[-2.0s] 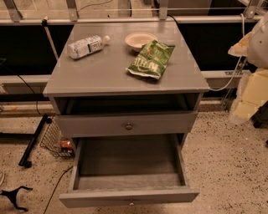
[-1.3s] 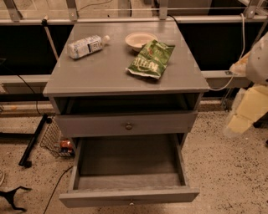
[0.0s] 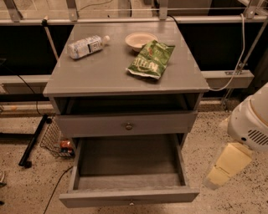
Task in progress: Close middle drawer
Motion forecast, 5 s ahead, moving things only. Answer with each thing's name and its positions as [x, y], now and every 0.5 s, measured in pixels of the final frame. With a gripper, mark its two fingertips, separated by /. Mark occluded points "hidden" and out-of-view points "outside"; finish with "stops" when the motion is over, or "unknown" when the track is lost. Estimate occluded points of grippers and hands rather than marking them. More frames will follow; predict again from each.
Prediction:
robot gripper: [209, 185]/[221, 125] [192, 193]/[209, 139] [177, 200]/[200, 152] [166, 206]/[190, 164] [162, 206]/[188, 169] [165, 204]/[189, 174] [163, 205]/[188, 178] [162, 208]/[185, 183] [163, 208]/[186, 185] [164, 208]/[186, 186] [169, 208]/[188, 188]

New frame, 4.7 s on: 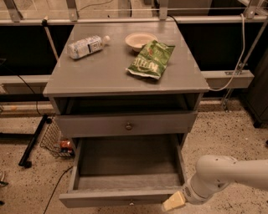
gray wooden drawer with round knob: [129, 170] [129, 170] [129, 170] [129, 170] [129, 170] [129, 169] [129, 166] [129, 164] [129, 160] [129, 151] [129, 146]
robot gripper: [165, 209]/[186, 187] [171, 208]/[188, 189] [178, 207]/[191, 191] [178, 206]/[191, 190] [177, 204]/[189, 189] [175, 201]/[187, 187] [171, 196]/[184, 184] [168, 193]/[182, 182] [166, 188]/[179, 177] [163, 177]/[175, 168] [162, 171]/[173, 163]

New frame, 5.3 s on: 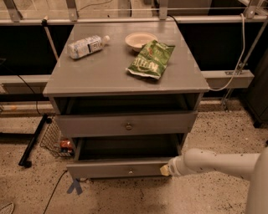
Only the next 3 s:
gray wooden drawer with round knob: [129, 146] [128, 138] [128, 135] [128, 133] stops
robot gripper: [161, 170]/[173, 162] [159, 164]/[170, 156] [158, 158]/[168, 151] [158, 153]/[168, 147] [157, 151]/[167, 146] [158, 153]/[168, 146] [162, 157]/[172, 149]

